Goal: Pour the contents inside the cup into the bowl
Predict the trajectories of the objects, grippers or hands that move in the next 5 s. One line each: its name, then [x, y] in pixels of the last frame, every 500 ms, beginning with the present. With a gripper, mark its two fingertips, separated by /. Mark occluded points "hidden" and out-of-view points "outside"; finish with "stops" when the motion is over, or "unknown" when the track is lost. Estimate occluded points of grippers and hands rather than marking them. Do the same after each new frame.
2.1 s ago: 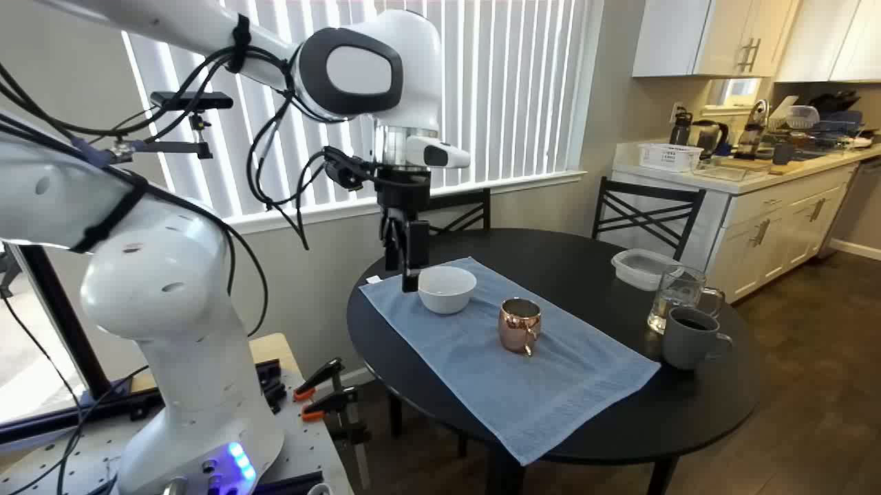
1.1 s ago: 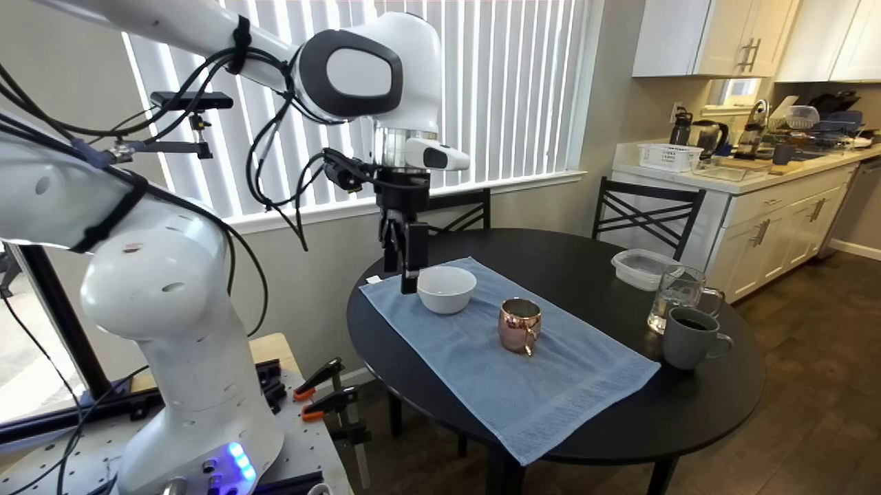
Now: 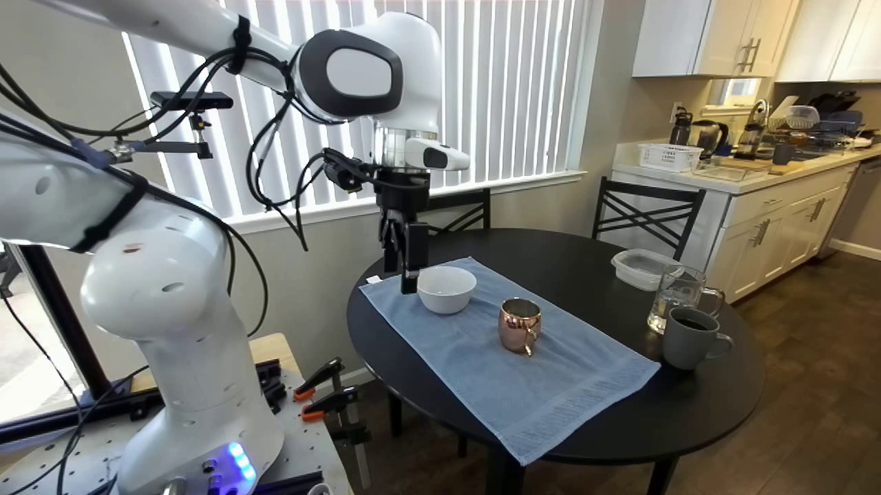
gripper: [408, 292]/[392, 273] [408, 292]/[392, 273] [408, 292]/[392, 273] [426, 293]/[399, 271] [505, 277]/[451, 265] [546, 259]/[485, 258] [550, 257]/[488, 258] [557, 253]/[497, 256] [600, 227]/[549, 243] [574, 240]/[531, 256] [559, 241]/[518, 257]

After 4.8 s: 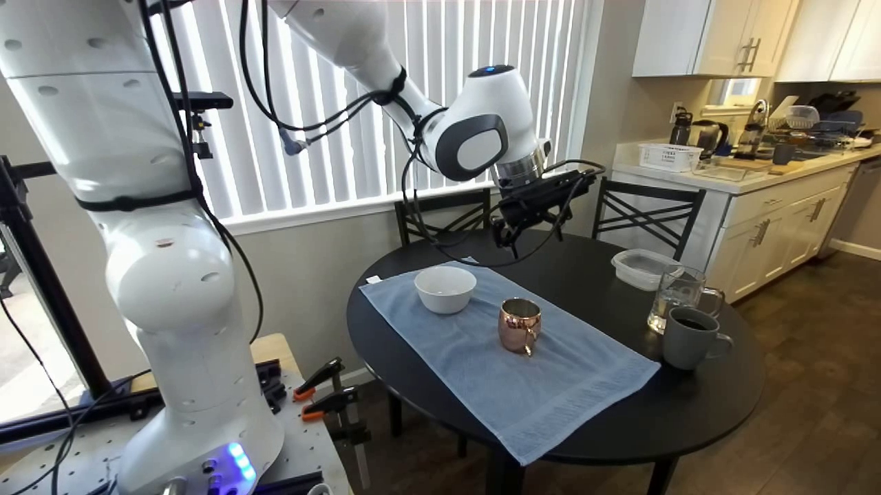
gripper: [557, 240]/[517, 256] [559, 241]/[518, 257] [544, 246]/[505, 261] [541, 286]/[501, 294] [555, 311]/[516, 319] [555, 325]/[520, 333] [575, 337]/[538, 349] [558, 336]/[523, 349] [549, 343]/[514, 354] [548, 341]/[514, 352] [541, 345]/[522, 351]

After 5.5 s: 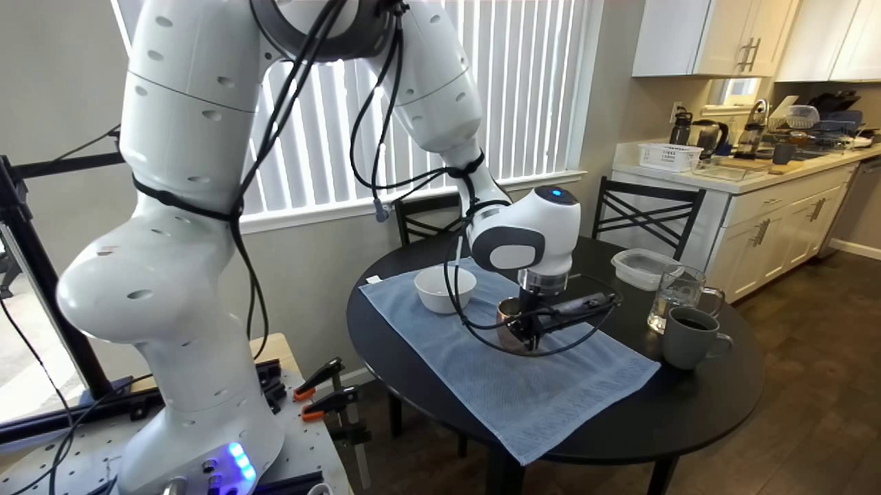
copper mug: [518, 325] [516, 314] [515, 302] [513, 282] [510, 268] [506, 263] [501, 258] [500, 246] [498, 232] [482, 232] [474, 231]
gripper: [532, 347]/[529, 348] [529, 348]/[526, 349] [530, 325]/[527, 326] [534, 299]/[530, 300] [532, 275]/[529, 277] [519, 274]/[517, 276] [524, 260]/[523, 263] [524, 250]/[522, 252] [524, 228]/[523, 231] [504, 232]/[503, 234] [494, 230]/[494, 233]

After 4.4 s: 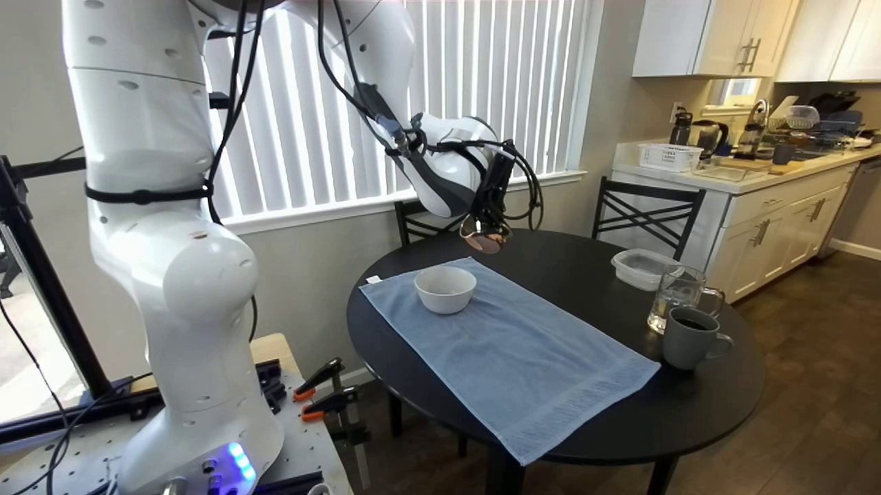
copper mug: [483, 232] [476, 231] [470, 236] [463, 235] [467, 227] [480, 215] [475, 217] [473, 223] [480, 232] [488, 236] [490, 234]
gripper: [507, 230]/[506, 233] [495, 233]/[494, 235] [492, 231]/[492, 233] [480, 230]/[480, 233] [483, 219]/[484, 222] [495, 203]/[496, 206] [483, 200]/[484, 202] [479, 203]/[481, 206] [483, 213]/[484, 215] [496, 213]/[497, 215] [497, 213]/[499, 215]

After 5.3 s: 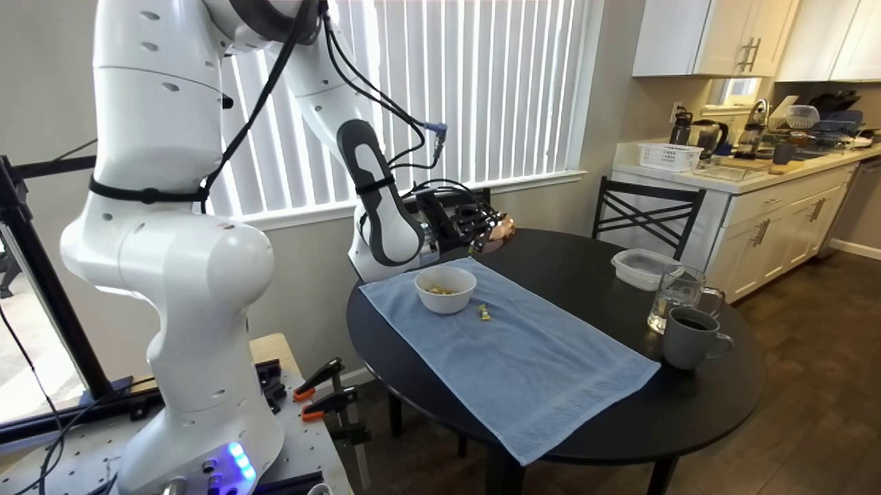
copper mug: [491, 232] [488, 228] [484, 225] [480, 219] [477, 213] [476, 207] [486, 210] [515, 232] [532, 240] [531, 253] [478, 285]
gripper: [498, 214]/[499, 217] [481, 213]/[483, 215] [485, 207]/[487, 210] [493, 204]/[495, 207] [487, 200]/[489, 202] [477, 189]/[479, 191] [491, 200]/[494, 202] [528, 221]/[529, 225] [549, 233]/[548, 236] [557, 256]/[555, 259] [495, 297]/[492, 300]

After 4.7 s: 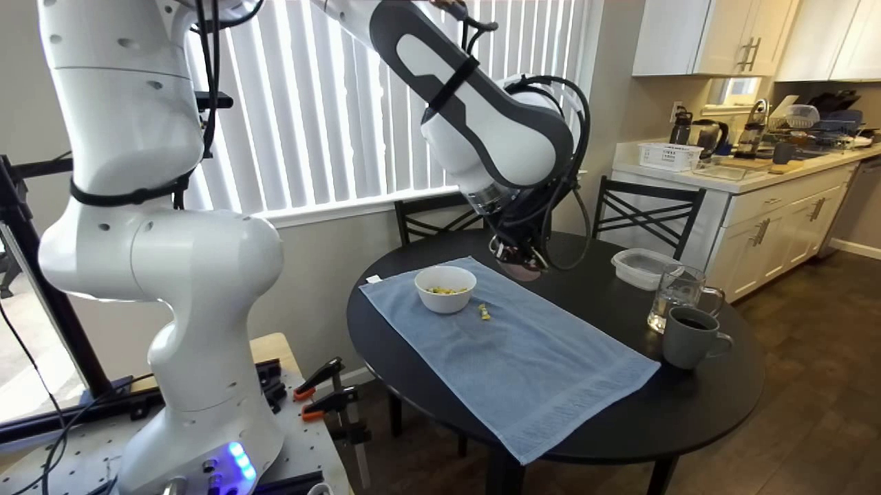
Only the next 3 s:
copper mug: [519, 258] [458, 299] [440, 323] hidden hidden [440, 320] [440, 320]
gripper: [544, 264]/[542, 267] [470, 314]/[466, 315] [445, 348]/[442, 348] [446, 344]/[443, 344] [483, 362]/[462, 361] [488, 360]/[450, 360] [487, 362]/[447, 362]

